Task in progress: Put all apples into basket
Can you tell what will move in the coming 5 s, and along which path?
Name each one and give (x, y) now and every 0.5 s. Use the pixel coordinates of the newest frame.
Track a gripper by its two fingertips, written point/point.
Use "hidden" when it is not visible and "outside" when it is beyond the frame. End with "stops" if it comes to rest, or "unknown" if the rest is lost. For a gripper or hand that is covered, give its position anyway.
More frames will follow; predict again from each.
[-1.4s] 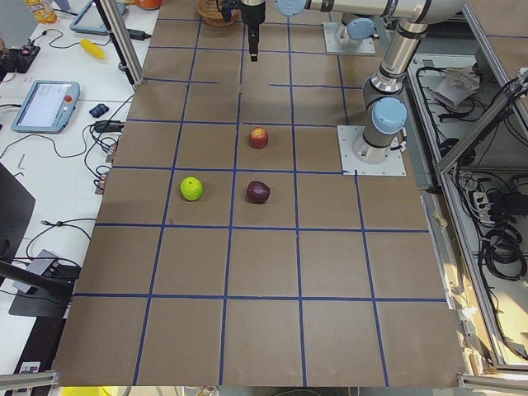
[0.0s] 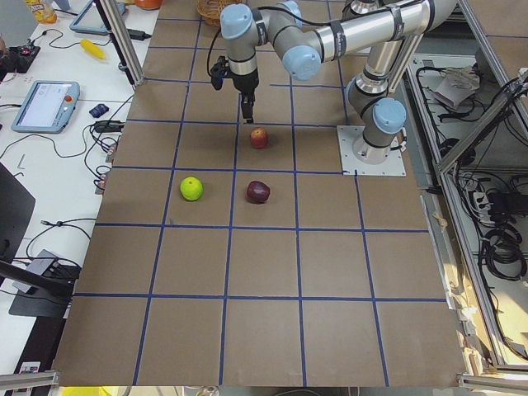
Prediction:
dark red apple: (258, 192) (258, 192) (258, 192) (258, 192) (258, 192) (244, 145) (237, 109) (237, 83) (237, 79) hidden hidden
robot's left gripper: (250, 122)/(252, 103) (241, 169)/(249, 150) (245, 190)/(256, 172) (250, 199)/(261, 181) (251, 200)/(259, 185) (235, 162)/(239, 147) (232, 110)/(234, 97) (233, 89)/(237, 76) (235, 88)/(237, 75) (236, 87)/(238, 71) (235, 101)/(236, 85)
robot's right gripper: outside outside outside outside outside outside outside outside (245, 1)/outside (240, 10)/outside (233, 30)/(235, 20)

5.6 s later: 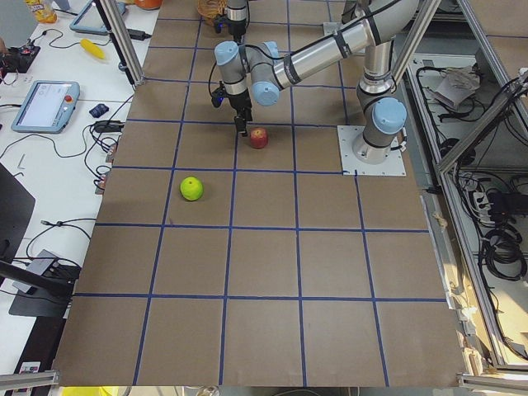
red-yellow apple: (259, 138) (259, 138) (259, 138) (258, 135) (253, 115) (247, 94) (243, 79) hidden hidden hidden (243, 79)
robot's left gripper: (248, 139)/(252, 124) (255, 141)/(258, 125) (259, 144)/(261, 127) (258, 144)/(260, 130) (246, 122)/(245, 108) (245, 89)/(241, 77) (247, 86)/(242, 72) (234, 87)/(229, 71) (224, 108)/(221, 89) (210, 147)/(210, 127) (191, 182)/(197, 162)
robot's right gripper: (239, 67)/(238, 57) (238, 80)/(237, 69) (235, 87)/(234, 77) (225, 71)/(225, 63) (212, 18)/(213, 8) outside outside outside outside (222, 2)/outside (233, 41)/(234, 29)

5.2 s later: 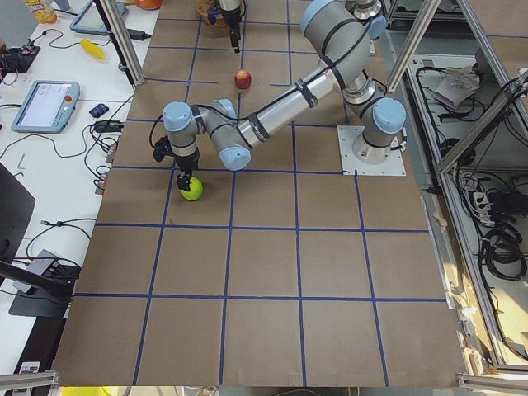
red-yellow apple: (243, 79) (243, 79) (243, 79) (231, 55) (220, 31) (211, 9) (215, 7) (219, 5) stops
green apple: (191, 188) (191, 188) (191, 188) (194, 182) (196, 175) (200, 165) (218, 129) (236, 92) (246, 76) stops
robot's left gripper: (188, 190)/(195, 170) (186, 197)/(193, 178) (187, 198)/(194, 178) (189, 197)/(195, 178) (189, 196)/(194, 179) (200, 174)/(203, 157) (222, 131)/(220, 117) (241, 87)/(237, 75) (247, 82)/(244, 70) (242, 72)/(239, 58) (248, 53)/(248, 38)
robot's right gripper: (237, 53)/(238, 40) (239, 74)/(241, 63) (241, 83)/(243, 72) (241, 89)/(242, 78) (226, 66)/(228, 57) (206, 14)/(210, 5) outside (218, 3)/outside (222, 5)/outside outside (215, 3)/outside

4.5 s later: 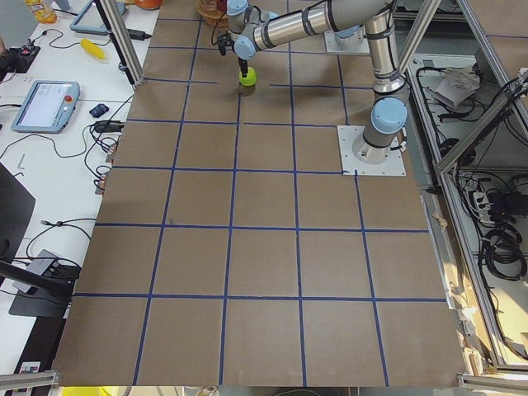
green apple: (248, 77) (248, 77) (248, 77) (248, 77) (248, 77) (247, 76) (239, 66) (230, 45) (221, 19) (216, 3) (218, 5)
robot's left gripper: (242, 74)/(239, 60) (247, 54)/(246, 39) (254, 60)/(257, 44) (254, 67)/(256, 50) (253, 67)/(254, 50) stops
robot's right gripper: outside (215, 1)/outside (221, 36)/(224, 25) (236, 68)/(239, 57) (245, 81)/(248, 69) (248, 86)/(251, 73) (242, 81)/(246, 71) (214, 34)/(222, 26) (210, 5)/outside (217, 8)/outside (220, 13)/(223, 3)

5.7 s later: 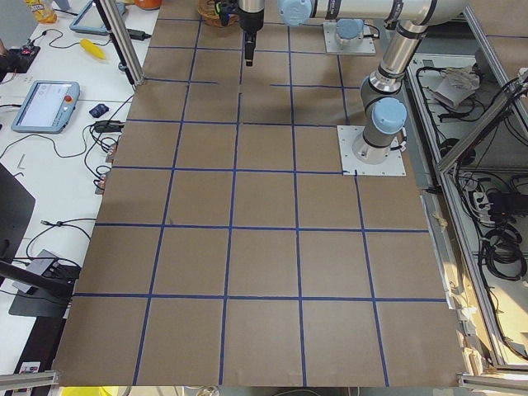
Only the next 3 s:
robot's right gripper: (222, 5)/outside outside outside outside outside outside outside

